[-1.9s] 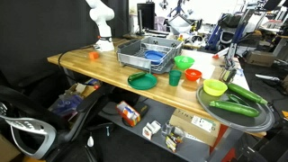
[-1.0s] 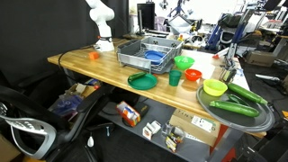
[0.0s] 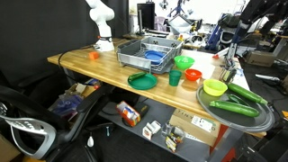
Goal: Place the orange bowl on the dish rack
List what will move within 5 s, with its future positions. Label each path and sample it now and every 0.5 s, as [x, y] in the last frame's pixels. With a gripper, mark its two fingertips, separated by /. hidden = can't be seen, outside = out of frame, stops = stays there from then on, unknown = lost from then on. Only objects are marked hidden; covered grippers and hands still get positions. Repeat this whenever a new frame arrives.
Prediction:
gripper: [261, 34]/[241, 36] [261, 33]/[240, 36] [257, 33]/[236, 35] [220, 47]/[203, 48] [215, 50]/[198, 51] [215, 50]/[198, 51] [214, 50]/[197, 51] [202, 49]/[187, 51] [194, 48]/[179, 48] [194, 49]/[179, 46] [199, 53]/[185, 48]

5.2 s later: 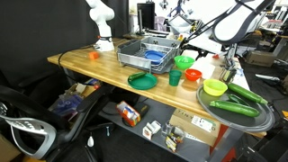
orange bowl: [193, 75] [193, 75] [193, 75] [193, 75] [192, 74] [191, 73] [187, 65] [182, 52] [168, 47] [165, 47] [164, 45]
gripper: [195, 60]/[182, 54] [195, 69]/[182, 64] [193, 73]/[181, 69] [191, 75]/[182, 71] [187, 74]/[185, 73] [184, 71]/[183, 71] [184, 64]/[183, 63] [176, 48]/[175, 48] [161, 43]/[160, 43] [158, 44]/[156, 44] [157, 44]/[156, 44]

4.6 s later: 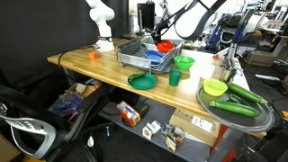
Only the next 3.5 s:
orange bowl: [165, 47] [163, 45] [160, 48] [157, 50] [156, 53] [156, 56] stops
gripper: [157, 44]/[156, 44] [156, 43]/[155, 43] [152, 46]/[151, 46] [152, 50]/[151, 50] [151, 54]/[148, 55] [154, 49]/[145, 52] [156, 41]/[145, 44] [163, 38]/[149, 40]

